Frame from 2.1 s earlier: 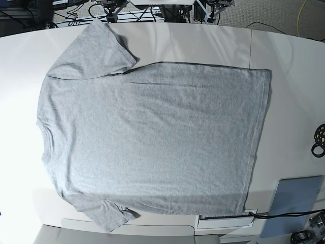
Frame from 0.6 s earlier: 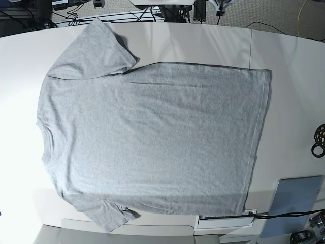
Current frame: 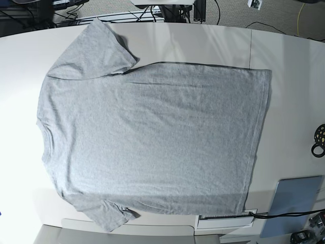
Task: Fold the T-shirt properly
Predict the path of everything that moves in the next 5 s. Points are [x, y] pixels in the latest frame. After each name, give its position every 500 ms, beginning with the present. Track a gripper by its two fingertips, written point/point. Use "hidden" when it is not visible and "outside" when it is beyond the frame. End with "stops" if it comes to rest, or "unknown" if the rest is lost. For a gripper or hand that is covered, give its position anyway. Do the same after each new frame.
robot's left gripper: outside [267, 47]/[255, 38] [263, 79]/[254, 68] [259, 92]/[251, 81] [256, 80]/[256, 79] stops
robot's right gripper: outside [80, 1]/[72, 6] [65, 27]/[57, 32] [55, 36]/[47, 40] [56, 32]/[49, 37] [47, 43]/[42, 50] [61, 42]/[57, 50] [71, 51]/[68, 58] [75, 49]/[68, 63] [77, 53]/[71, 67] [74, 61]/[69, 71]

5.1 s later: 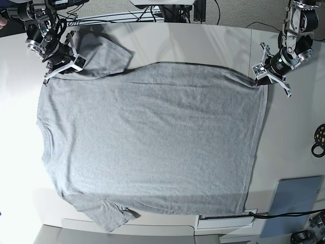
grey T-shirt: [145, 134] [145, 124] [147, 106] [148, 100] [147, 112] [148, 118] [148, 119] stops
robot's left gripper: [256, 80]/[256, 78] [258, 73]/[258, 72] [265, 45]/[264, 44] [274, 37]/[273, 36] [276, 57]/[275, 56] [281, 81]/[280, 80] [279, 91]/[278, 90] [272, 104]/[271, 103] [273, 107]/[272, 106] [278, 110]/[266, 103] [255, 99]/[255, 99]
robot's right gripper: [71, 62]/[69, 66] [64, 59]/[63, 60] [58, 33]/[58, 35] [56, 21]/[56, 22] [44, 48]/[43, 49] [50, 75]/[49, 76] [60, 92]/[59, 93] [59, 98]/[58, 99] [60, 97]/[59, 98] [63, 94]/[55, 102] [49, 98]/[49, 98]

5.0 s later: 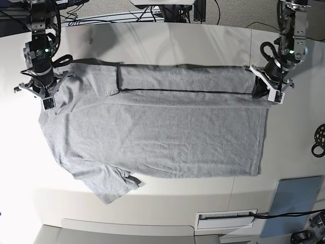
grey T-shirt: [148, 121] [148, 120] [147, 111] [146, 93] [147, 87] [149, 85] stops
robot's left gripper: [255, 99]/[255, 99] [245, 91]/[245, 91] [248, 71]/[248, 71] [249, 49]/[249, 49] [249, 41]/[249, 41] [252, 42]/[251, 42] [263, 90]/[251, 85] [278, 130]/[267, 130] [272, 141]/[261, 141] [264, 139]/[256, 138] [263, 140]/[262, 140]
robot's right gripper: [50, 97]/[50, 97] [53, 78]/[53, 78] [52, 62]/[51, 62] [49, 42]/[49, 42] [38, 39]/[38, 39] [36, 42]/[35, 42] [37, 64]/[32, 67] [42, 85]/[33, 87] stops

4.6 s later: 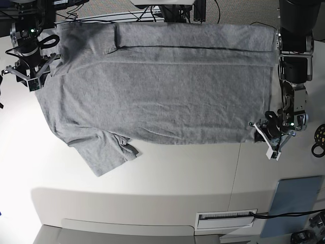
robot's left gripper: [262, 139]/[257, 138] [263, 141]/[262, 141] [266, 143]/[256, 142] [269, 148]/[258, 147] [268, 139]/[258, 138] [257, 138]/[257, 138] [254, 137]/[253, 137] [255, 137]/[254, 137] [255, 137]/[254, 136] [259, 139]/[258, 139] [258, 136]/[257, 136]
robot's right gripper: [43, 80]/[34, 83] [44, 88]/[35, 90] [48, 103]/[39, 105] [58, 100]/[49, 102] [62, 98]/[53, 101] [62, 98]/[53, 101] [63, 127]/[54, 130] [73, 148]/[64, 151] [84, 145]/[80, 146] [80, 145]/[79, 145] [59, 154]/[59, 154]

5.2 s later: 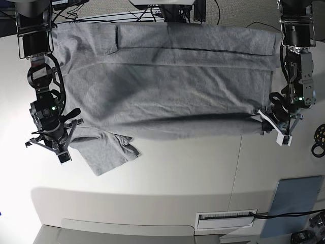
grey T-shirt: [149, 83] [149, 83] [149, 82] [149, 82] [149, 81] [151, 75] [152, 66] [151, 61] [150, 59] stops
robot's left gripper: [265, 131]/[264, 131] [266, 132]/[264, 132] [266, 130]/[265, 130] [266, 130]/[265, 130] [265, 126]/[264, 126] [262, 123]/[261, 123] [256, 102]/[255, 101] [253, 88]/[252, 88] [263, 88]/[262, 88] [261, 89]/[260, 88] [260, 80]/[259, 79]
robot's right gripper: [60, 143]/[60, 143] [78, 146]/[68, 149] [85, 142]/[75, 143] [86, 146]/[85, 146] [72, 150]/[72, 150] [58, 124]/[57, 124] [51, 92]/[50, 93] [49, 73]/[48, 73] [46, 63]/[45, 63] [41, 60]/[40, 61] [43, 58]/[42, 58]

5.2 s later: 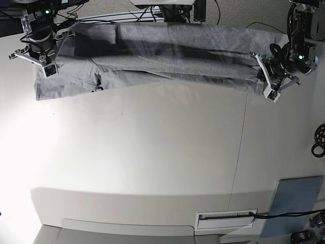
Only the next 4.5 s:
grey T-shirt: [149, 57] [149, 57] [149, 57] [149, 57] [149, 57] [151, 57] [164, 59] [161, 60] [151, 60] [138, 60]
robot's left gripper: [260, 80]/[259, 79] [266, 83]/[255, 78] [270, 80]/[258, 76] [273, 80]/[263, 79] [266, 74]/[260, 75] [263, 69]/[261, 69] [275, 78]/[273, 78] [262, 83]/[260, 83] [207, 74]/[205, 73] [160, 68]/[158, 67]
robot's right gripper: [47, 56]/[45, 57] [50, 52]/[46, 54] [49, 55]/[45, 57] [54, 56]/[49, 58] [59, 56]/[54, 57] [60, 55]/[55, 57] [60, 57]/[56, 59] stops

